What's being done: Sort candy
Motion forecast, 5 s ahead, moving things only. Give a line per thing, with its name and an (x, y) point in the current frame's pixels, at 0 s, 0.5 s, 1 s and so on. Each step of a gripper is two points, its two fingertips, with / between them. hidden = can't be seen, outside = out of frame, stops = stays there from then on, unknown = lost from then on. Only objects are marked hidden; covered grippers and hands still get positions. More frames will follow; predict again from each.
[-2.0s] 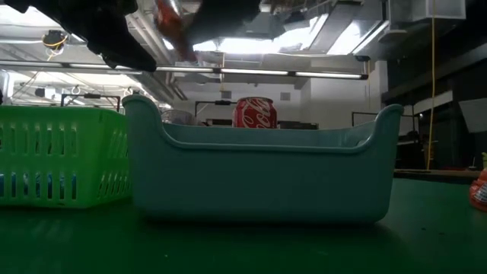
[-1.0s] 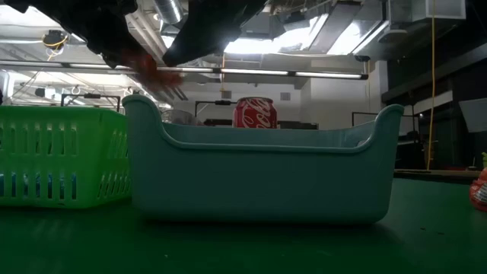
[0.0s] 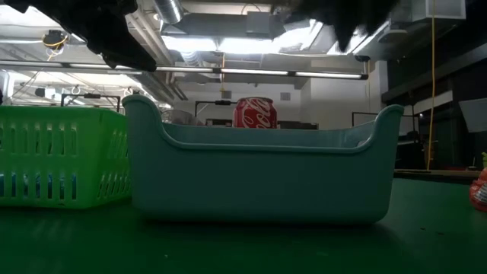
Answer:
orange and white candy packet: (482, 191) (482, 191) (482, 191) (477, 191) (473, 191) (474, 193) (479, 195) (479, 195) (479, 195) (475, 194) (472, 196)
robot's right gripper: (361, 25)/(338, 41) (471, 64)/(430, 73) outside/(466, 146) outside/(482, 176) outside outside outside outside outside outside outside

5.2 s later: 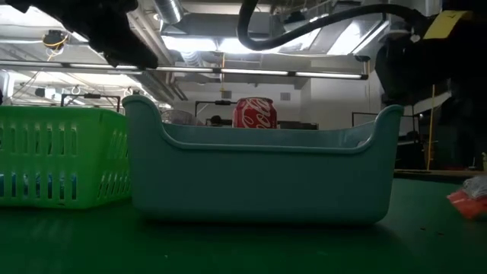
orange and white candy packet: (473, 197) (358, 148) (243, 98) (174, 68) hidden hidden hidden hidden hidden hidden hidden
robot's left gripper: (157, 66)/(156, 62) (162, 35)/(157, 28) (170, 35)/(163, 28) (161, 17)/(155, 9) (107, 15)/(99, 7) (111, 37)/(105, 31) (122, 50)/(118, 45) (125, 60)/(120, 55) stops
robot's right gripper: outside (434, 119)/(425, 123) (240, 47)/(240, 49) (165, 64)/(166, 66) (158, 56)/(161, 60) (174, 30)/(179, 39) outside outside outside (385, 28)/(384, 28) (400, 47)/(400, 47)

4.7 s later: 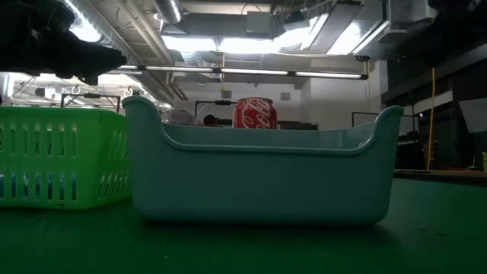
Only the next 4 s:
robot's right gripper: (396, 43)/(396, 43) (399, 47)/(399, 48) (390, 75)/(390, 75) (394, 72)/(393, 72) (394, 70)/(394, 70) (393, 64)/(392, 64) stops

